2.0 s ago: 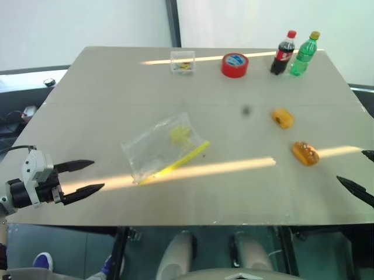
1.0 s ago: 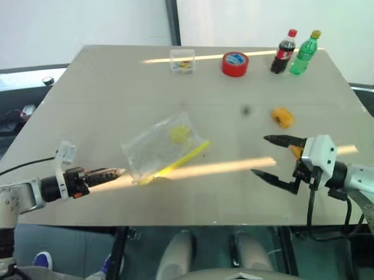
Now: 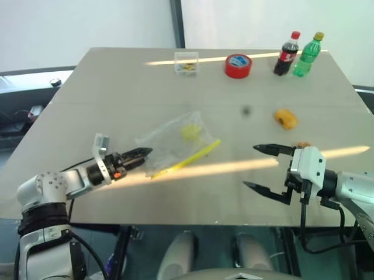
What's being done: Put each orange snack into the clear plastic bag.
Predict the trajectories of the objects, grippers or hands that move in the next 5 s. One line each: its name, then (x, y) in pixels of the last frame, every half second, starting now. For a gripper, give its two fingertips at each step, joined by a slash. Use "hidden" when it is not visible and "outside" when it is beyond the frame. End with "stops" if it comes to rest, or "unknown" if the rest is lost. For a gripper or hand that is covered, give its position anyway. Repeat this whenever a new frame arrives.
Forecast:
clear plastic bag with yellow zipper: (178, 145) (189, 143) (201, 137) (211, 122) (206, 115) (204, 114) (203, 111) (200, 109) (203, 107) (206, 106) (206, 108)
left gripper: (153, 149)/(146, 160) (167, 150)/(160, 161) (181, 144)/(175, 152) (196, 123)/(192, 129) (193, 114)/(190, 120) (190, 114)/(188, 122) (202, 112)/(204, 127) (210, 113)/(216, 132) (205, 112)/(208, 125) (200, 112)/(200, 117) (199, 114)/(199, 116)
right gripper: (252, 147)/(243, 182) (252, 144)/(241, 178) (246, 140)/(234, 172) (235, 127)/(224, 154) (228, 112)/(220, 135) (228, 111)/(224, 123) (229, 108)/(225, 117) (229, 105)/(225, 112) (228, 106)/(225, 112) (227, 107)/(225, 111) (218, 111)/(217, 113)

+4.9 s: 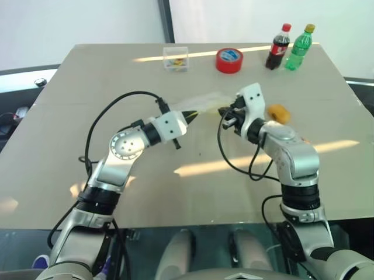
clear plastic bag with yellow zipper: (207, 106) (203, 113) (199, 110) (202, 109) (204, 107) (205, 107) (205, 107) (203, 112) (200, 118) (202, 121) (202, 121)
orange bun with white sprinkles: (301, 149) (301, 149) (301, 149) (301, 149) (301, 149) (280, 136) (253, 120) (226, 118) (206, 120) stops
left gripper: (198, 111)/(198, 114) (200, 121)/(200, 123) (195, 120)/(195, 122) (195, 117)/(195, 119) (195, 114)/(195, 117) (195, 114)/(195, 116) (195, 113)/(195, 116) (198, 120)/(198, 123) (202, 128)/(202, 131) (191, 124)/(191, 127) (189, 124)/(189, 127)
right gripper: (219, 108)/(218, 111) (213, 119)/(212, 121) (216, 121)/(213, 124) (260, 130)/(251, 136) (304, 138)/(288, 148) (283, 128)/(271, 138) (255, 114)/(247, 124) (231, 113)/(222, 123) (212, 115)/(203, 126) (237, 116)/(223, 137) (285, 106)/(271, 116)

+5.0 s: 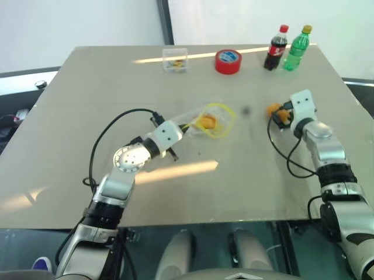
clear plastic bag with yellow zipper: (202, 121) (202, 122) (202, 120) (192, 123) (189, 122) (188, 122) (185, 122) (183, 125) (181, 131) (187, 128) (189, 125)
orange bun with white sprinkles: (205, 122) (206, 123) (206, 123) (196, 123) (195, 124) (195, 125) (192, 125) (190, 126) (188, 129) (191, 129) (191, 127)
small orange pastry: (278, 114) (271, 114) (232, 128) (216, 128) (214, 133) (214, 135) (211, 134) (202, 135) (182, 134) stops
left gripper: (189, 124)/(189, 127) (190, 124)/(190, 126) (194, 119)/(195, 121) (194, 132)/(195, 135) (184, 126)/(185, 128) (184, 125)/(185, 127) (185, 131)/(186, 133) (187, 135)/(188, 137) (189, 144)/(189, 146) (180, 127)/(181, 129) (179, 120)/(180, 122)
right gripper: (285, 106)/(271, 116) (277, 110)/(265, 120) (239, 124)/(227, 134) (221, 124)/(211, 134) (231, 114)/(218, 133) (233, 124)/(218, 142) (219, 130)/(209, 138) (207, 129)/(201, 134) (191, 132)/(186, 137) (212, 124)/(204, 137) (227, 117)/(220, 131)

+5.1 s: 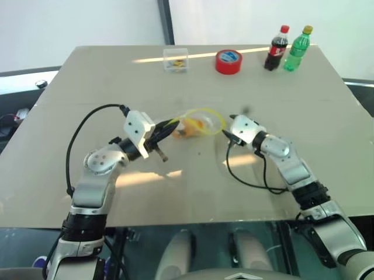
clear plastic bag with yellow zipper: (189, 125) (187, 127) (210, 105) (217, 122) (216, 126) (214, 124) (214, 124) (214, 124) (213, 124) (218, 123) (218, 117)
orange bun with white sprinkles: (191, 126) (192, 128) (219, 110) (228, 120) (229, 125) hidden hidden hidden hidden (228, 125) (228, 122)
small orange pastry: (181, 131) (182, 133) (200, 112) (207, 125) (207, 125) (205, 124) (205, 124) (205, 125) (205, 125) (204, 124) (202, 120)
left gripper: (179, 119)/(180, 121) (178, 127)/(178, 129) (182, 92)/(183, 94) (190, 121)/(190, 123) (193, 121)/(193, 123) (194, 120)/(194, 122) (194, 121)/(195, 123) (193, 122)/(194, 124) (194, 121)/(195, 124) (190, 115)/(191, 117) (187, 105)/(187, 107)
right gripper: (229, 116)/(222, 130) (220, 121)/(219, 125) (247, 82)/(246, 85) (255, 120)/(254, 125) (234, 111)/(226, 131) (203, 110)/(196, 129) (197, 116)/(193, 125) (198, 116)/(195, 125) (198, 120)/(196, 124) (228, 121)/(227, 125) (251, 108)/(250, 112)

